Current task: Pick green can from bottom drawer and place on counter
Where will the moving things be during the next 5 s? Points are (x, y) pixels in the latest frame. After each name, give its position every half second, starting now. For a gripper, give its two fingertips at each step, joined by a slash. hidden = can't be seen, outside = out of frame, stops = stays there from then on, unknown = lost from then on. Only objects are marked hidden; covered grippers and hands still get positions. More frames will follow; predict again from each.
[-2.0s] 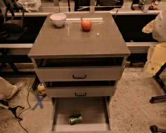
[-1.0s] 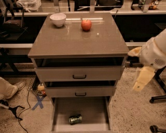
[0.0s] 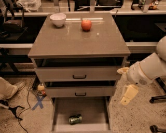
robot gripper: (117, 71)/(123, 104) (109, 80)/(113, 111) (102, 88)/(103, 118) (96, 95)/(96, 124) (92, 99)/(91, 126) (88, 103)/(87, 128) (86, 104)/(85, 129) (85, 105)/(84, 129) (84, 106)/(83, 129) (83, 106)/(83, 129) (81, 106)/(81, 128)

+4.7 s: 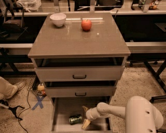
green can: (75, 119) (75, 119) (75, 119) (75, 119) (76, 117) (81, 114) (89, 109) (95, 107) (99, 105) (106, 101) (112, 95)
robot gripper: (82, 107)/(82, 129) (80, 106)/(81, 128) (78, 107)/(79, 128) (76, 111)/(76, 124) (77, 111)/(77, 121) (82, 109)/(82, 119) (90, 104)/(90, 114) (95, 101)/(95, 112) (100, 99)/(100, 110) (107, 96)/(107, 107) (112, 89)/(113, 101)

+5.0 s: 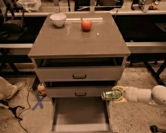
green can: (112, 95) (112, 94) (120, 83) (131, 69) (136, 56) (136, 51) (130, 42) (124, 34) (121, 33) (110, 27) (101, 26)
robot gripper: (112, 89)/(113, 101) (112, 88)/(114, 100) (120, 77)/(121, 91) (131, 62)/(133, 77) (137, 49)/(135, 64) (137, 44)/(135, 59) (131, 35)/(129, 50) (124, 27)/(124, 42) (122, 25)/(121, 41) (112, 20)/(109, 35) (105, 20)/(100, 33)

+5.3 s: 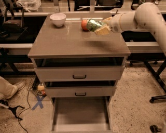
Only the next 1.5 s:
green can: (97, 26) (91, 29) (88, 31) (87, 31)
robot gripper: (101, 22)/(95, 32) (95, 25)/(90, 34) (92, 27)/(88, 35) (91, 28)/(87, 36)

